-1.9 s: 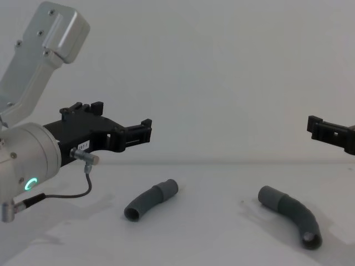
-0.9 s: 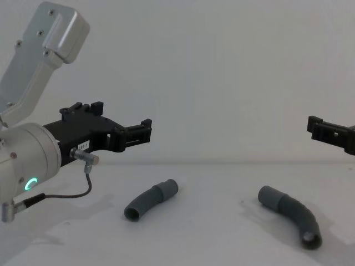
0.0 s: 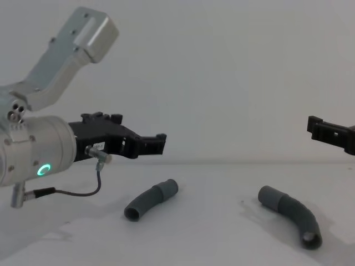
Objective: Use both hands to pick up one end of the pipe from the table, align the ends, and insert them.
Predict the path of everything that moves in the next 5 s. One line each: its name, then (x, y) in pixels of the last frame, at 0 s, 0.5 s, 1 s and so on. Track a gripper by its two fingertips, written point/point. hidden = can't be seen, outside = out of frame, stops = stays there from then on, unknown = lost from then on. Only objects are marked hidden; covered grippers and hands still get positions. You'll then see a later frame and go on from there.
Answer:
robot's left gripper: (121, 118)/(163, 138) (130, 144)/(165, 169) (132, 157)/(164, 180) (134, 163)/(167, 185) (132, 174)/(166, 193) (134, 180)/(168, 198) (135, 184)/(170, 201) (137, 187)/(170, 202) (144, 191)/(162, 199) (147, 192)/(158, 197) (147, 192)/(158, 198)
robot's right gripper: (311, 123)/outside (311, 123)/outside (311, 123)/outside (311, 123)/outside (311, 123)/outside (311, 123)/outside (311, 123)/outside (311, 123)/outside (311, 123)/outside (311, 122)/outside (294, 126)/(342, 116)

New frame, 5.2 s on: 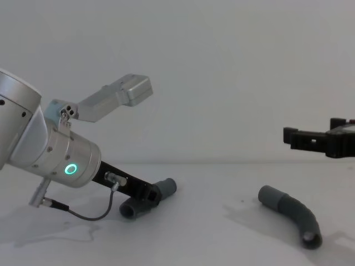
robot's right gripper: (285, 136)/(330, 124) (286, 170)/(326, 155) (290, 195)/(326, 179) (283, 205)/(318, 188) (280, 209)/(315, 193) (275, 213)/(310, 195) (274, 216)/(308, 197) (273, 215)/(308, 198) (278, 212)/(301, 201) (286, 208)/(295, 204) (286, 208)/(295, 204)

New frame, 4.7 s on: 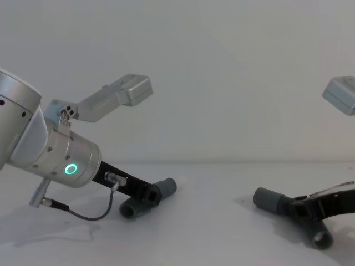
gray hose with white connector: (151, 197) (151, 197) (151, 197) (150, 183) (155, 168) (161, 154) (167, 139) (172, 137) (181, 132) (184, 131) (182, 136)
gray hose with open socket: (296, 214) (296, 214) (292, 202) (284, 159) (289, 137) (297, 121) (305, 105) (305, 121) (305, 135) (309, 150) (311, 159)
robot's left gripper: (147, 192)/(158, 198) (147, 192)/(158, 198) (147, 192)/(158, 198) (146, 180)/(157, 186) (153, 155)/(163, 160) (166, 139)/(176, 146) (165, 134)/(174, 142) (171, 131)/(177, 140) (178, 127)/(182, 137) (181, 125)/(185, 136) (179, 130)/(181, 141)
robot's right gripper: (287, 208)/(295, 204) (286, 208)/(295, 204) (282, 196)/(291, 191) (274, 152)/(283, 148) (281, 107)/(291, 104) (293, 89)/(302, 84) (298, 98)/(304, 93) (297, 115)/(301, 108) (297, 129)/(299, 122) (299, 146)/(300, 139) (301, 157)/(302, 149)

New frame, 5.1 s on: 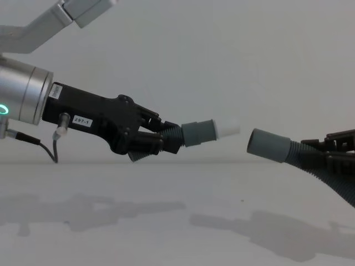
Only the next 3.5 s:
gray hose with white connector: (182, 137) (180, 142) (180, 147) (181, 150) (182, 154) (184, 155) stops
gray hose with open socket: (312, 161) (311, 161) (310, 162) (308, 166) (304, 165) (301, 162) (300, 165) (302, 168)
robot's left gripper: (178, 131)/(180, 142) (177, 137)/(178, 148) (177, 141)/(178, 153) (178, 144)/(178, 155) (178, 147)/(178, 158) (181, 148)/(180, 160) stops
robot's right gripper: (301, 157)/(302, 149) (300, 158)/(301, 149) (298, 159)/(300, 151) (296, 163)/(297, 154) (293, 160)/(294, 152) (289, 157)/(290, 148) (290, 163)/(290, 153) (291, 166)/(290, 156)

